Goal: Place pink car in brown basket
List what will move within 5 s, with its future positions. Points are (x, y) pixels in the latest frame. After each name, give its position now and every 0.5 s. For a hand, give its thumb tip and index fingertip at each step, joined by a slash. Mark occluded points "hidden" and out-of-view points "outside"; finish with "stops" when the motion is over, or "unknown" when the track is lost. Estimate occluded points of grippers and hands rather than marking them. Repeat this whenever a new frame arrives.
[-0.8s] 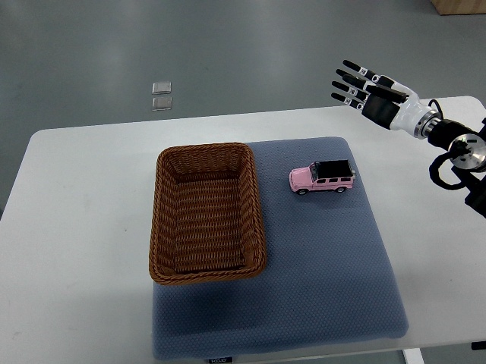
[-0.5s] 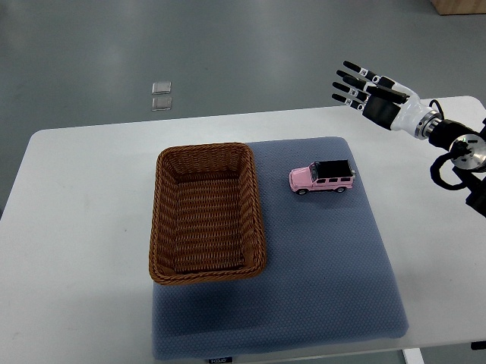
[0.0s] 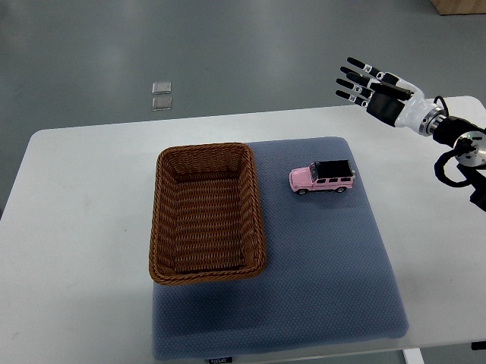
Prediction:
pink toy car: (322, 177) (322, 177) (322, 177) (322, 177) (322, 177) (322, 177) (321, 177) (321, 176) (317, 156) (276, 143) (223, 155)
five-fingered robot hand: (372, 86)/(349, 60) (354, 107)/(332, 76) (337, 129)/(315, 93) (319, 150)/(299, 109) (327, 165)/(304, 126) (335, 180)/(309, 143) (338, 185)/(314, 153) (337, 182)/(319, 158) (333, 163)/(316, 140) (294, 149)/(275, 126) (244, 159)/(221, 135)

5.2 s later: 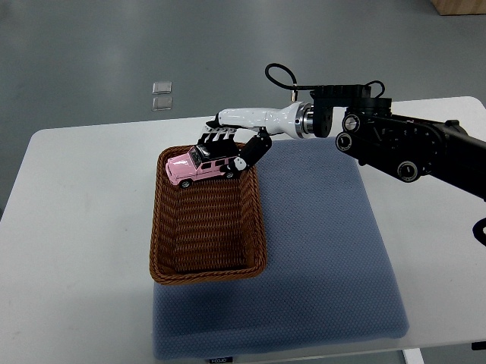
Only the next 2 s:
pink toy car: (202, 165) (207, 187) (212, 201) (214, 206) (214, 206)
five-fingered robot hand: (225, 168)/(199, 144) (226, 190)/(200, 165) (231, 187)/(202, 154) (258, 141)/(236, 98) (306, 101)/(286, 74)

